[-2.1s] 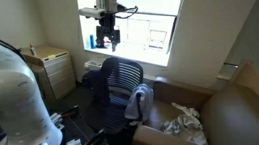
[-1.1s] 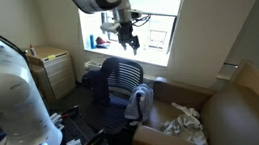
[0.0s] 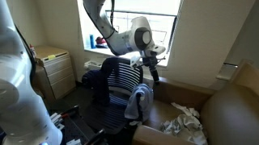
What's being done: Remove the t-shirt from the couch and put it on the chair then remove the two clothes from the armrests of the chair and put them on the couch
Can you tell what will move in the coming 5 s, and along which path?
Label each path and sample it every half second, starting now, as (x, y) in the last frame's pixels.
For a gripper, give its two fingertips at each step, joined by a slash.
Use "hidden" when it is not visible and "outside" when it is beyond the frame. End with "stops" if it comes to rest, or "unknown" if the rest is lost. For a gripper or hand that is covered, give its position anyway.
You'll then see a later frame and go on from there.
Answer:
gripper: (158, 84)/(154, 77) (163, 80)/(163, 72) (166, 87)/(168, 79) (175, 115)/(181, 108) (176, 117)/(184, 110) (181, 137)/(193, 133) (184, 132)/(197, 128) (168, 135)/(179, 133) (170, 133)/(182, 131) (171, 132)/(183, 132) (184, 129)/(197, 128)

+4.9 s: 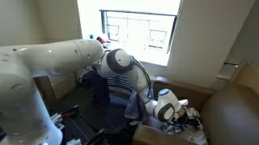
grey-beige t-shirt: (184, 127) (184, 127) (184, 127) (184, 127) (184, 127) (184, 127) (185, 128) (188, 118) (198, 100) (205, 83) (208, 80)
gripper: (183, 129)/(196, 128) (177, 125)/(190, 125) (179, 123)/(192, 123) (172, 128)/(185, 129) (170, 131)/(182, 133) (170, 137)/(176, 138) (181, 129)/(181, 129) (191, 103)/(192, 103) (211, 70)/(211, 69) (227, 35)/(227, 35) (209, 25)/(209, 25)

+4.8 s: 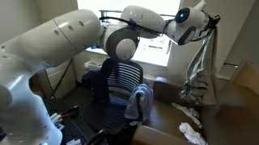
grey-beige t-shirt: (200, 76) (219, 88) (238, 100) (211, 80) (189, 69) (189, 88) (157, 68) (139, 46) (121, 49) (105, 75) (115, 73)
gripper: (213, 26)/(214, 26) (223, 27)/(223, 27) outside (232, 22)/(232, 22) (212, 20)/(213, 20) (194, 38)/(194, 38) (154, 31)/(154, 31) (129, 13)/(129, 13) outside (113, 31)/(113, 31) (111, 27)/(111, 27)

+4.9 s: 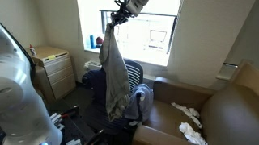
grey-beige t-shirt: (115, 75) (114, 60) (115, 86) (117, 115) stops
gripper: (111, 28)/(112, 28) (115, 26)/(115, 26) (115, 26)/(115, 26) (114, 26)/(117, 26) (114, 26)/(117, 26) (121, 46)/(129, 44) (118, 58)/(130, 56) (141, 77)/(152, 70) (147, 85)/(157, 79) (141, 95)/(153, 92) (138, 96)/(149, 93)

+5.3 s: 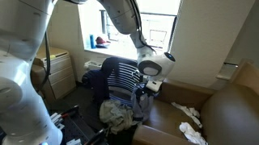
light blue shirt: (142, 102) (142, 102) (142, 102) (142, 102) (142, 102) (142, 102) (142, 102) (148, 96) (160, 86) (161, 98) (161, 110)
gripper: (137, 99)/(148, 97) (134, 94)/(144, 92) (128, 91)/(137, 88) (132, 90)/(142, 87) (136, 97)/(146, 95) (138, 97)/(144, 96) (144, 96)/(145, 96) (157, 82)/(157, 82) (183, 50)/(183, 50) (223, 51)/(223, 50) (191, 88)/(191, 88)

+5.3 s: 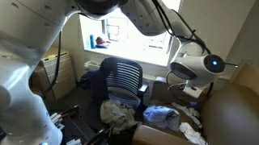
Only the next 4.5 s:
gripper: (185, 92)/(189, 91) (183, 89)/(188, 88) (146, 86)/(156, 85) (135, 85)/(145, 84) (115, 85)/(123, 83) (96, 90)/(104, 87) (92, 90)/(99, 85) (88, 85)/(94, 80) (87, 88)/(91, 85) (91, 86)/(91, 86)

